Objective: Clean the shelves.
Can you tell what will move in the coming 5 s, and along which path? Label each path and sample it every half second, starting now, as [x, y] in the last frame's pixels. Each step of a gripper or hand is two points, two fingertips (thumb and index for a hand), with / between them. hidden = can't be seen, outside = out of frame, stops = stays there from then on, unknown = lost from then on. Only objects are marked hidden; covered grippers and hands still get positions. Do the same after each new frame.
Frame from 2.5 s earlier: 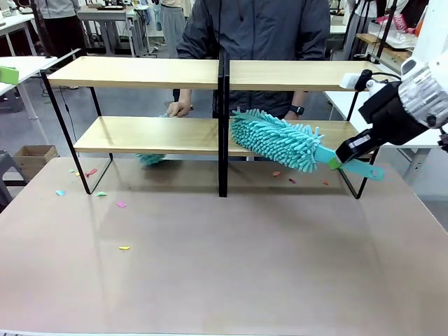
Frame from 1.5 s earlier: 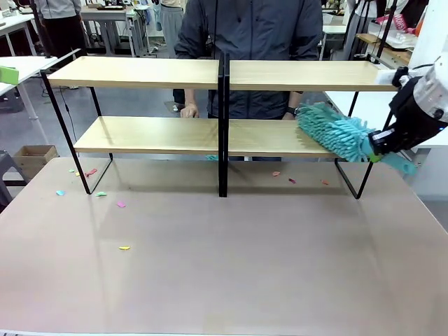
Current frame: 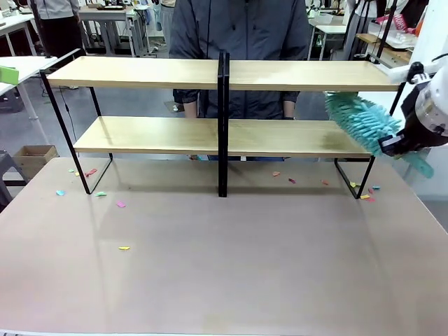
teal microfiber duster: [371, 128] [386, 144] [401, 159] [415, 170] [422, 168] [422, 177] [433, 170] [440, 164] [443, 159] [445, 154] [446, 150]
teal microfiber duster: [196, 146] [214, 136] [231, 126] [244, 124] [246, 153] [277, 158] [312, 160] [325, 157] [305, 148] [284, 140] [272, 134]
magenta paper scrap: [292, 181] [292, 181] [292, 181] [292, 181] [292, 181] [292, 181] hidden hidden hidden hidden [346, 175]
green paper scrap: [356, 185] hidden hidden hidden [356, 185] [357, 185] [358, 184] [360, 183] [363, 184] [366, 184] [367, 184]
hand on the left: [195, 136]/[190, 141] [210, 125]/[205, 130] [225, 114]/[220, 119] [238, 107]/[232, 112] [249, 118]/[241, 119] [280, 120]/[272, 123] [299, 121]/[291, 124] [303, 121]/[295, 124] [284, 119]/[277, 123] [265, 118]/[258, 122] [245, 120]/[239, 125]
hand on the right: [283, 137]/[287, 144] [291, 133]/[294, 140] [298, 128]/[300, 136] [303, 124]/[306, 133] stops
robot's right gripper: [403, 154]/[397, 155] [397, 171]/[391, 172] [442, 158]/[438, 158] outside outside outside outside outside outside stops

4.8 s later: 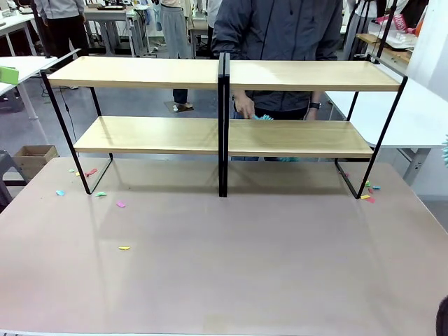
teal microfiber duster: [446, 150] [446, 150] [441, 156] [419, 181] [397, 207] [382, 218] [376, 222] [373, 227] [371, 233] [370, 240] [369, 247]
hand on the left: [253, 117]/[247, 122] [234, 124]/[228, 130] [217, 131]/[212, 136] [215, 133]/[211, 139] [214, 135]/[209, 141] [220, 133]/[216, 140] [227, 132]/[223, 138] [231, 133]/[227, 139] [234, 133]/[230, 139] stops
hand on the right: [305, 124]/[307, 132] [298, 127]/[301, 135] [294, 131]/[296, 138] [295, 133]/[298, 141] [297, 136]/[300, 143] [305, 136]/[307, 143] [310, 135]/[313, 142] [311, 136]/[314, 143] [312, 136]/[315, 143] stops
robot's left gripper: [16, 78]/outside [16, 78]/outside [18, 76]/[5, 70] [36, 144]/[35, 160] [57, 181]/[66, 211] [65, 204]/[72, 234] [63, 198]/[70, 228] stops

